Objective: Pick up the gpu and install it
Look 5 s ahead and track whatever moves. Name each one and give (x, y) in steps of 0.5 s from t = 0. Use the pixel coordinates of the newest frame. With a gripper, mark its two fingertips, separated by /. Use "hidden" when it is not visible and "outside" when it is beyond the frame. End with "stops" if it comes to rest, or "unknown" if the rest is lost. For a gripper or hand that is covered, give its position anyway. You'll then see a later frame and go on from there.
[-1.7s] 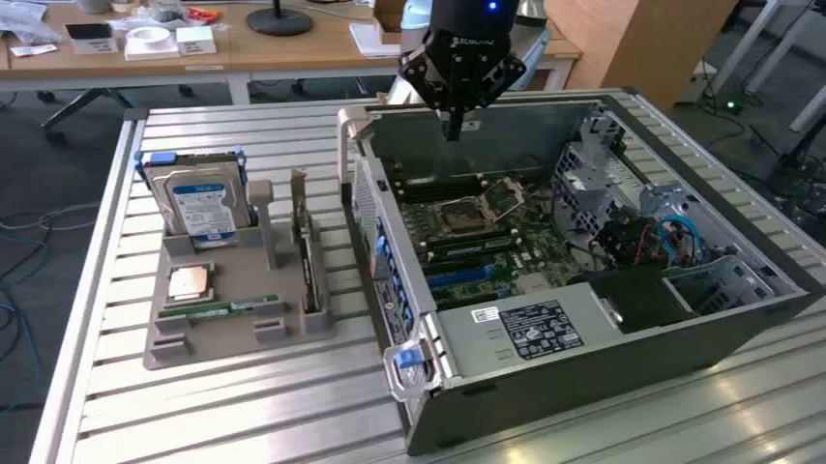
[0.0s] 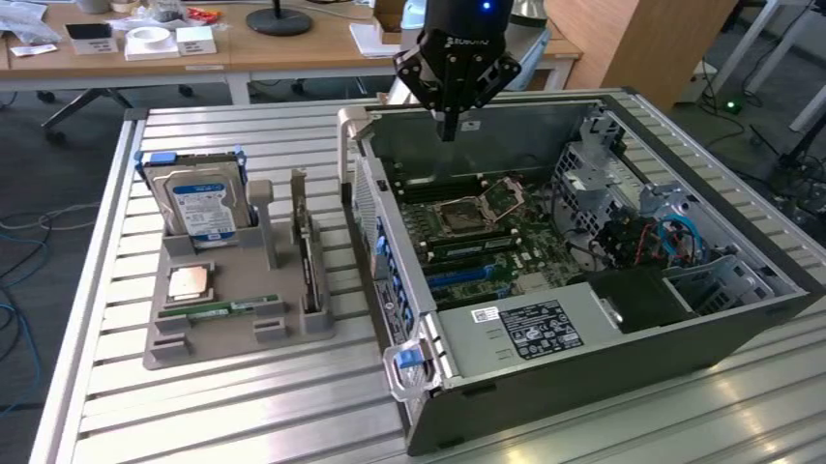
gripper: (444, 132)/(444, 132) (439, 132)/(438, 133) (433, 133)/(433, 133) (427, 134)/(427, 134) (420, 134)/(420, 134) (413, 135)/(412, 135) (405, 135)/(405, 135) (397, 136)/(396, 136) (389, 137)/(389, 137) (382, 138)/(381, 138) (379, 138)/(379, 138)

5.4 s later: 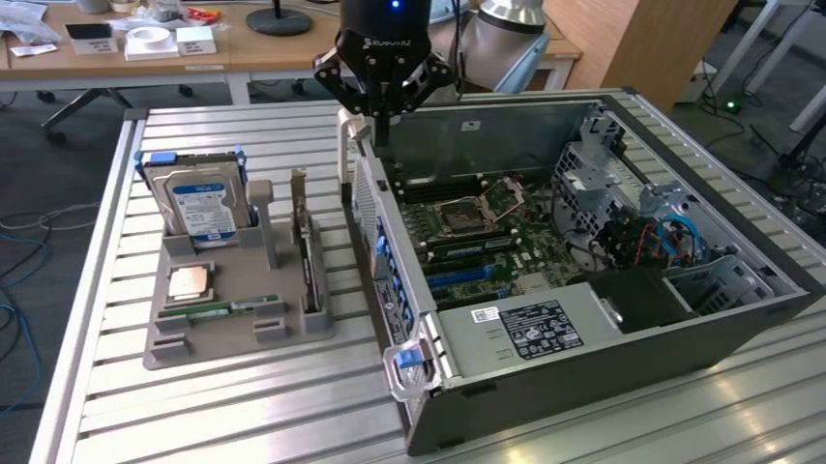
gripper: (379, 138)/(379, 138) (379, 138)/(378, 138) (376, 138)/(376, 138) (372, 139)/(371, 139) (366, 139)/(366, 139) (361, 139)/(361, 139) (357, 140)/(356, 140) (353, 140)/(352, 140) (348, 141)/(347, 141) (343, 141)/(342, 141) (337, 142)/(336, 142)

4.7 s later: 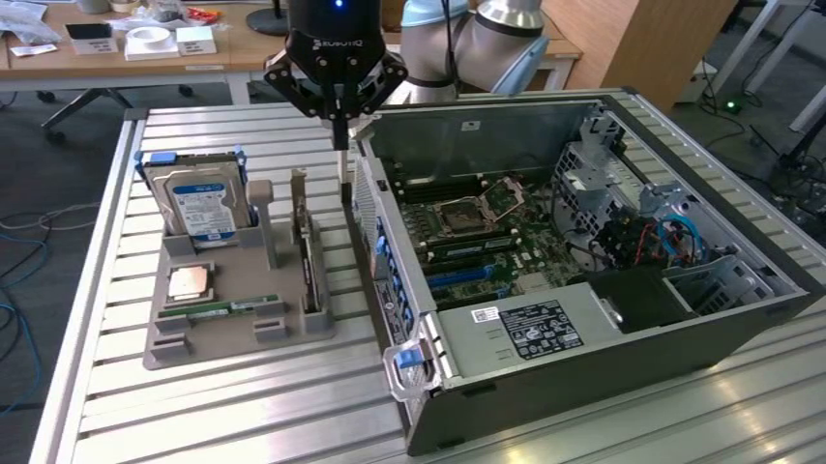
gripper: (341, 141)/(340, 141) (335, 142)/(334, 142) (330, 142)/(329, 142) (324, 143)/(324, 143) (318, 143)/(318, 143) (313, 144)/(312, 144) (307, 144)/(306, 144) (299, 145)/(298, 145) (290, 146)/(289, 146) stops

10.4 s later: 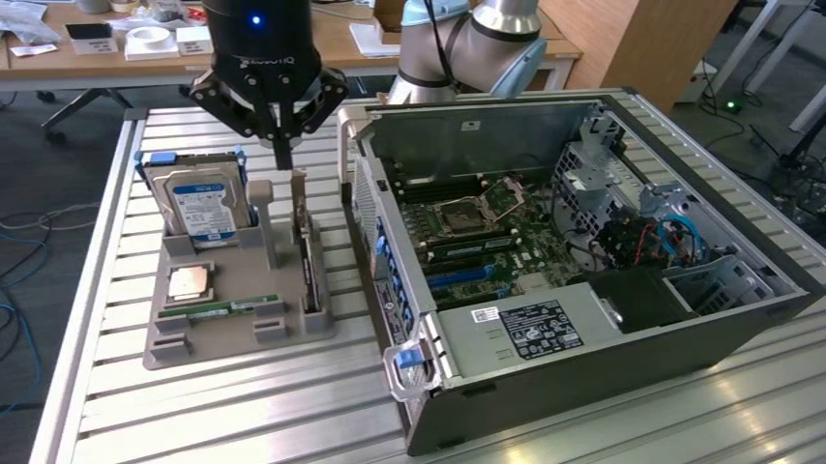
gripper: (285, 161)/(284, 161) (284, 162)/(283, 162) (284, 163)/(283, 163) (284, 163)/(283, 163) (284, 163)/(283, 163) (293, 162)/(273, 163) (300, 161)/(266, 163) (300, 164)/(267, 166) (301, 170)/(268, 173) stops

